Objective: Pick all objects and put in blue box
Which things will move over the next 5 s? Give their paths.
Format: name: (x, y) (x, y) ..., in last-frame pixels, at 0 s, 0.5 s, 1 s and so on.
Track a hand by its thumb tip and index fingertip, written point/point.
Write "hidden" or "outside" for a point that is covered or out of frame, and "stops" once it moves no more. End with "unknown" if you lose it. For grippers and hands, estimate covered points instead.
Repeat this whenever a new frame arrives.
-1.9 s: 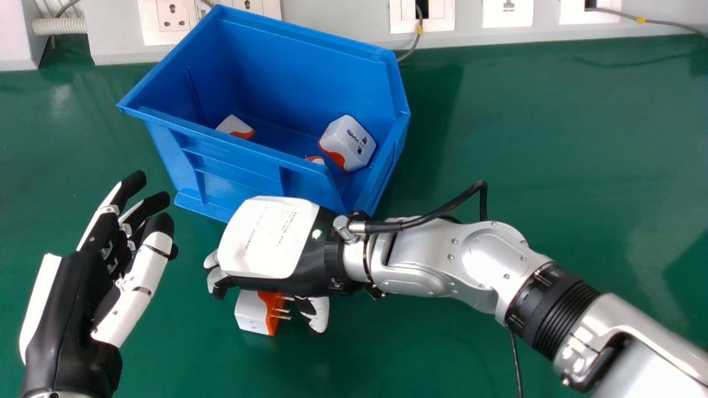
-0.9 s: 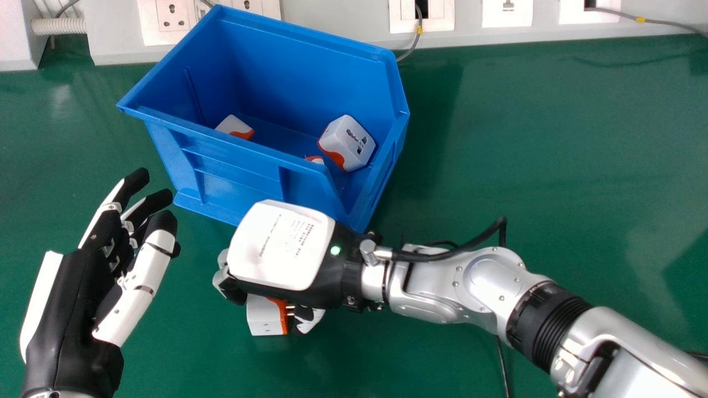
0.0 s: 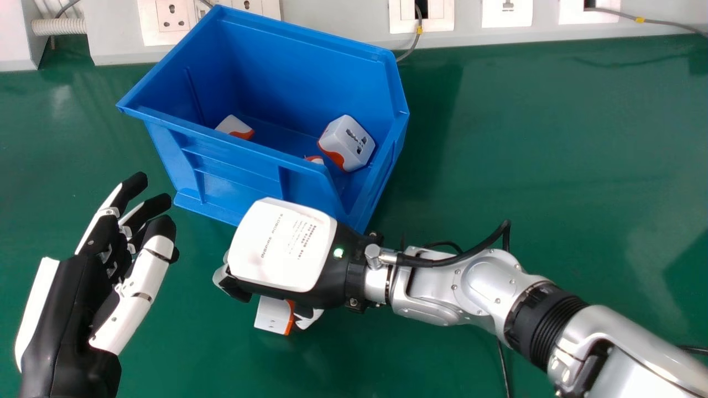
white and orange plug adapter: (278, 306) (269, 311) (250, 315) stops
right robot hand: (298, 311)/(244, 297) (291, 315)/(238, 301) (273, 317)/(217, 306) (275, 311)/(220, 298) (270, 322)/(223, 297) (274, 324)/(230, 295) (283, 318)/(239, 286) (281, 313)/(244, 277) (278, 309)/(246, 268) (271, 333)/(226, 245) (252, 344)/(228, 225)

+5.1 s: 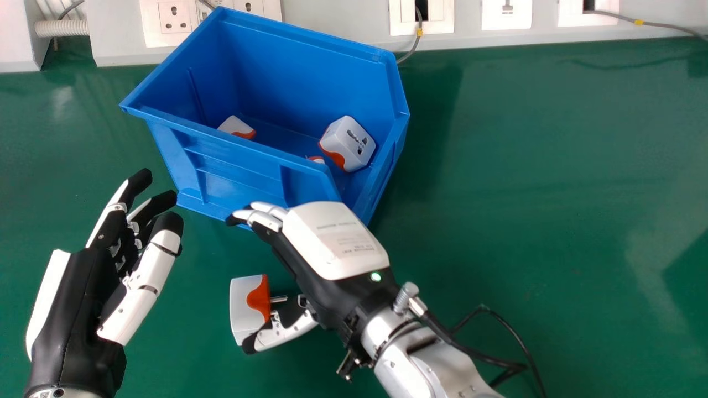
left robot hand: (171, 218)/(146, 175) (171, 218)/(147, 175) (171, 217)/(146, 174) (170, 216)/(146, 173) (171, 215)/(146, 172) (172, 212)/(148, 170) (174, 210)/(149, 168) (175, 211)/(150, 169) (176, 210)/(150, 167) (177, 210)/(152, 169) (180, 207)/(155, 164)
right robot hand: (248, 346)/(230, 221) (252, 365)/(247, 240) (258, 361)/(257, 244) (255, 360)/(253, 246) (251, 361)/(248, 250) (250, 362)/(245, 258) (251, 364)/(241, 263) (250, 366)/(233, 269) (249, 366)/(230, 270) (249, 366)/(227, 271) (248, 366)/(219, 276)

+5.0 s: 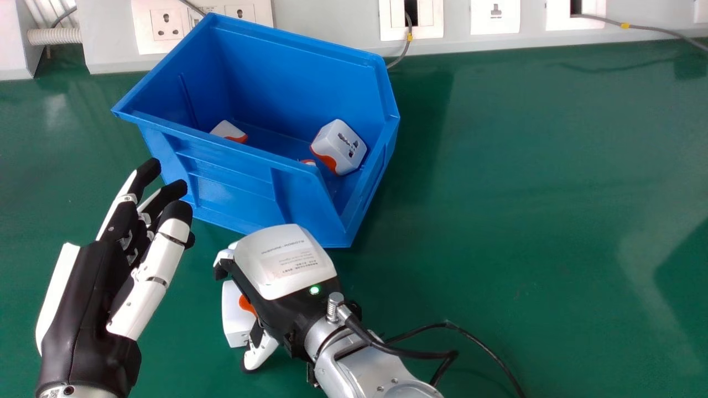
white and orange plug adapter: (246, 313) (251, 320) (255, 320) (258, 321) (260, 325) (292, 314) (342, 253) (395, 181) (447, 109) (420, 91) (373, 86)
left robot hand: (180, 207)/(155, 164) (180, 207)/(156, 165) (181, 209)/(156, 168) (180, 212)/(154, 171) (177, 210)/(151, 170) (170, 213)/(143, 174) stops
right robot hand: (248, 366)/(219, 276) (247, 368)/(221, 301) (250, 369)/(227, 306) (250, 372)/(230, 308) (244, 379)/(227, 309) (268, 368)/(260, 290) (314, 304)/(314, 226) (364, 229)/(370, 153) (414, 153)/(427, 79) (392, 136)/(395, 65) (353, 134)/(342, 66)

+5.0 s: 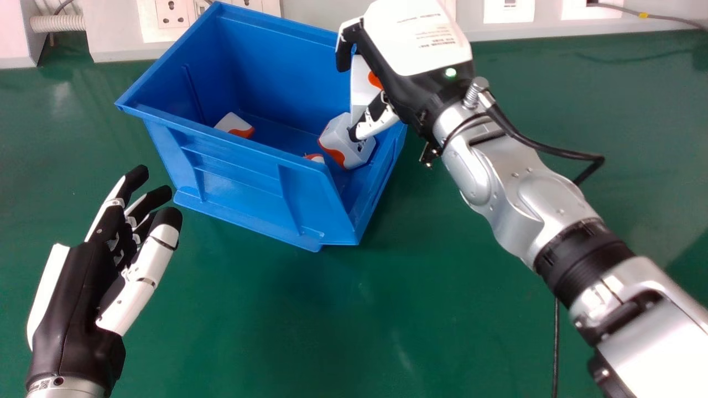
white and orange plug adapter: (373, 86) (345, 99) (317, 107) (311, 114) (316, 120) (308, 124) (301, 128) (303, 128) (299, 132) stops
white and orange plug adapter: (346, 142) (346, 142) (346, 142) (346, 142) (346, 143) (343, 152) (341, 161) (343, 160) (338, 163) stops
left robot hand: (170, 213)/(143, 171) (176, 218)/(149, 176) (181, 219)/(154, 177) (187, 222)/(156, 178) (190, 224)/(159, 179) (193, 219)/(163, 175) (197, 214)/(167, 171) (189, 211)/(163, 171) (171, 214)/(145, 177) (143, 231)/(117, 193) (115, 247)/(90, 209)
right robot hand: (353, 134)/(342, 66) (333, 145)/(315, 84) (314, 153)/(290, 97) (309, 155)/(285, 103) (316, 157)/(291, 100) (328, 153)/(289, 57) (341, 149)/(288, 14) (361, 122)/(363, 0) (483, 170)/(556, 2) (483, 211)/(550, 76) (482, 252)/(544, 149)

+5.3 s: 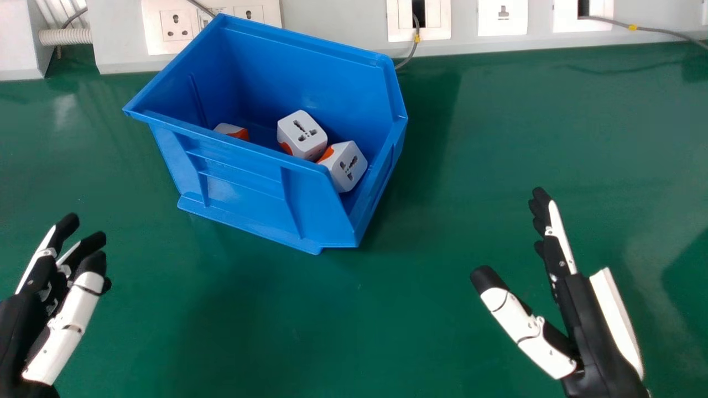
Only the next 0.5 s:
right robot hand: (481, 276)/(540, 193) (526, 261)/(560, 197)

